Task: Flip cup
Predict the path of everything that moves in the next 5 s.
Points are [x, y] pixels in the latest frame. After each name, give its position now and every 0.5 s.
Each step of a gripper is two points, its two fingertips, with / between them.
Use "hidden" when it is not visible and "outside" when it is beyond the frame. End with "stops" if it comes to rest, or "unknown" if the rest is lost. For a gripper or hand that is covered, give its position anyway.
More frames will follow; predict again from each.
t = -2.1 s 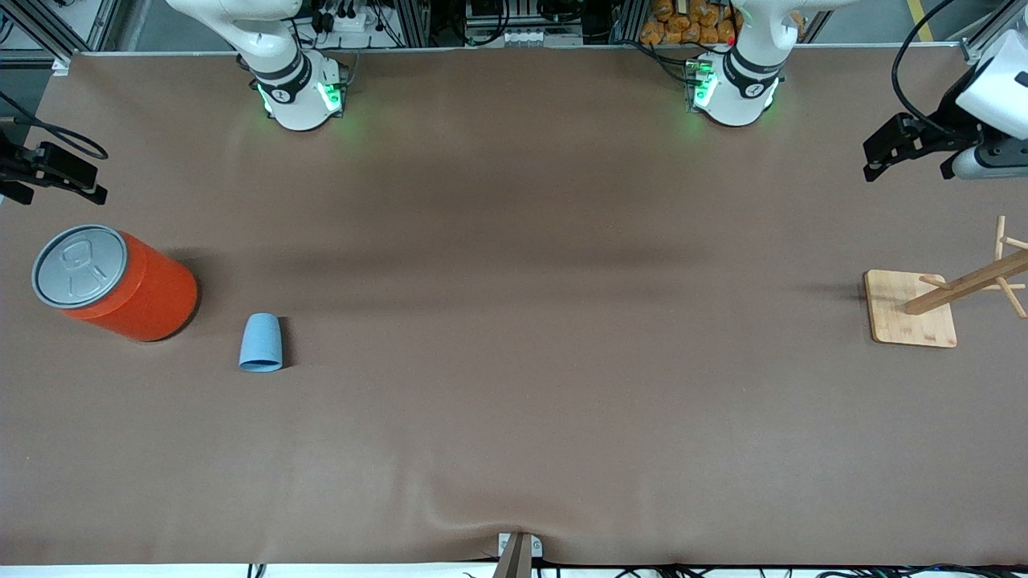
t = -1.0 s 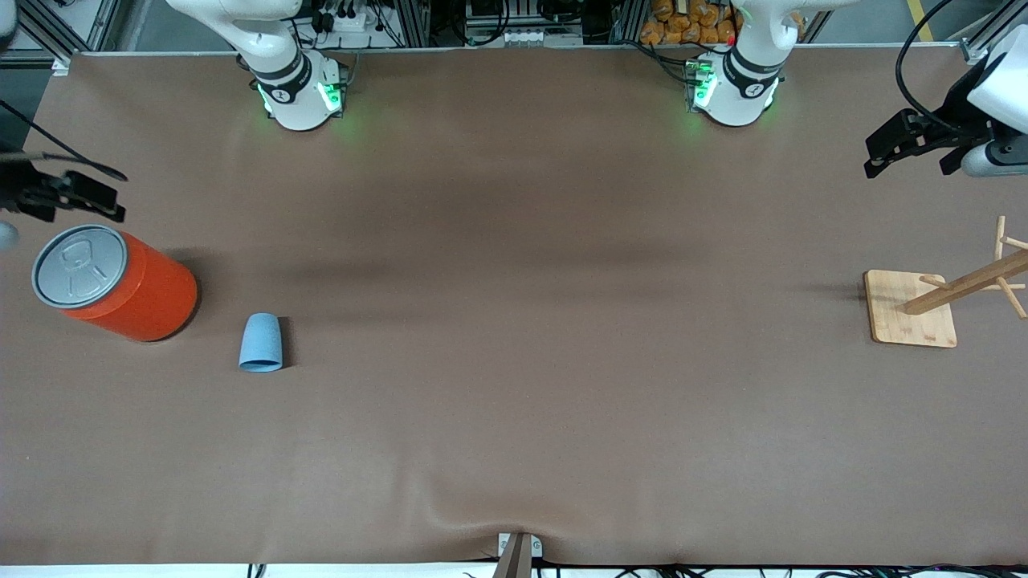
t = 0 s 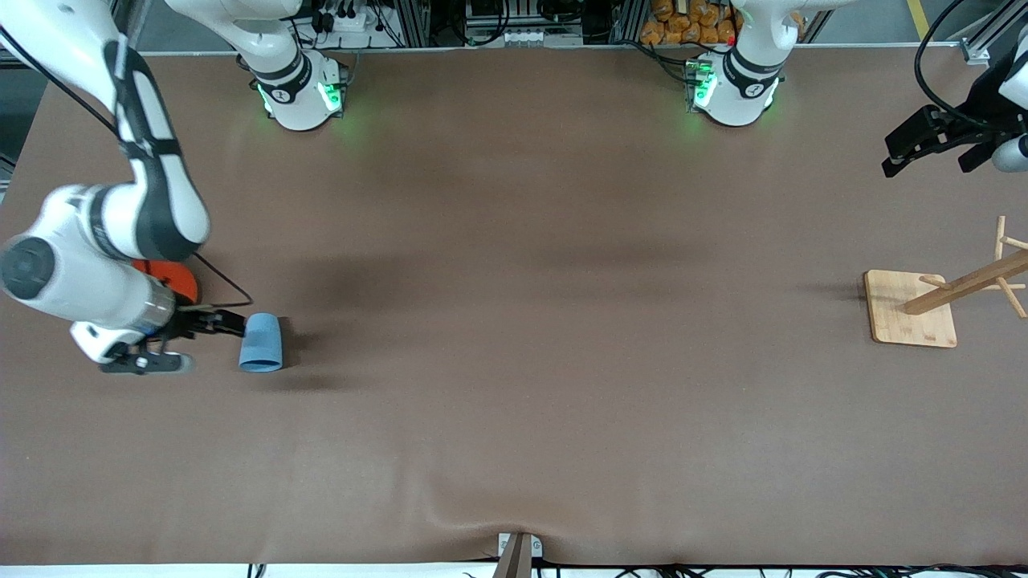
blue cup: [260, 342] [257, 343] [256, 346] [256, 351] [257, 357] [291, 359] [378, 349] [476, 315] [524, 308] [527, 318] [527, 318]
robot's left gripper: [886, 173]/[956, 168] [881, 173]/[947, 170] [886, 177]/[953, 174] [900, 180]/[965, 175] [887, 193]/[952, 189] [878, 195]/[943, 192] [858, 205]/[921, 204] [801, 229]/[853, 231] [704, 248]/[742, 252] [636, 257]/[665, 265] [566, 276]/[590, 281]
robot's right gripper: [192, 333]/[239, 331] [229, 351]/[271, 344] [228, 350]/[268, 341] [233, 345]/[273, 337] [238, 347]/[271, 340] [254, 374]/[286, 354] [357, 358]/[377, 325] [465, 326]/[473, 292] [510, 324]/[511, 290] [516, 333]/[518, 292] [488, 317]/[498, 272]

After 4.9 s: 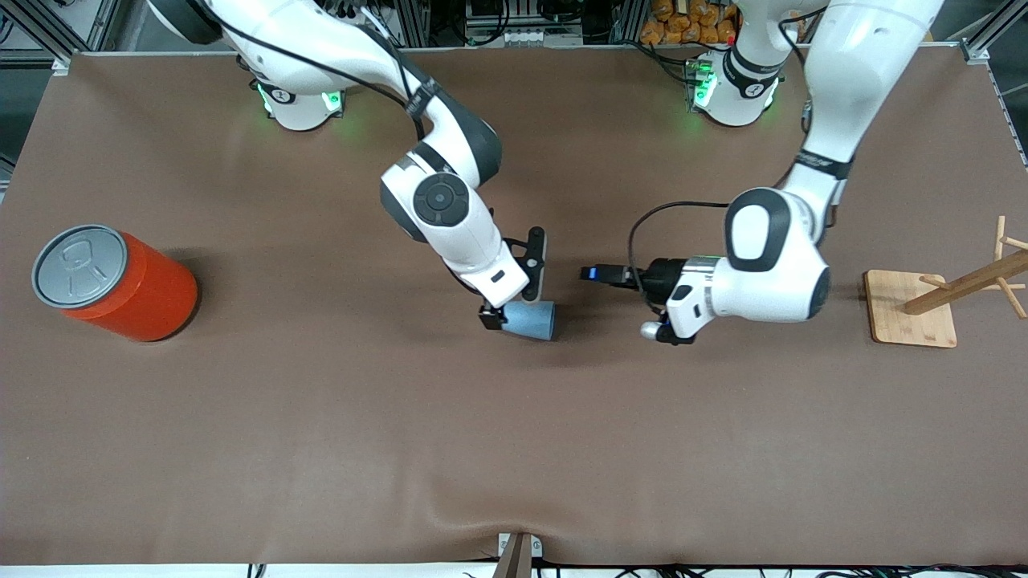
blue cup: [527, 318] [527, 318] [526, 318] [526, 317] [526, 322] [578, 337] [682, 349] [753, 349] [769, 344] stops
robot's left gripper: [580, 273]/[607, 279] [540, 298]/[558, 301] [542, 323]/[559, 324] [532, 321]/[543, 322] [523, 322]/[524, 322] [568, 342]/[569, 342] [677, 353]/[679, 353] [743, 352]/[745, 352] [756, 352]/[761, 352] [771, 347]/[806, 340] [832, 275]/[895, 263]
robot's right gripper: [502, 320]/[508, 276] [417, 339]/[440, 293] [359, 342]/[399, 304] [210, 329]/[267, 301] [88, 276]/[153, 259] [71, 232]/[132, 228] [49, 192]/[107, 196] [58, 181]/[119, 183] [59, 181]/[123, 186] [39, 186]/[106, 192] [29, 185]/[96, 192]

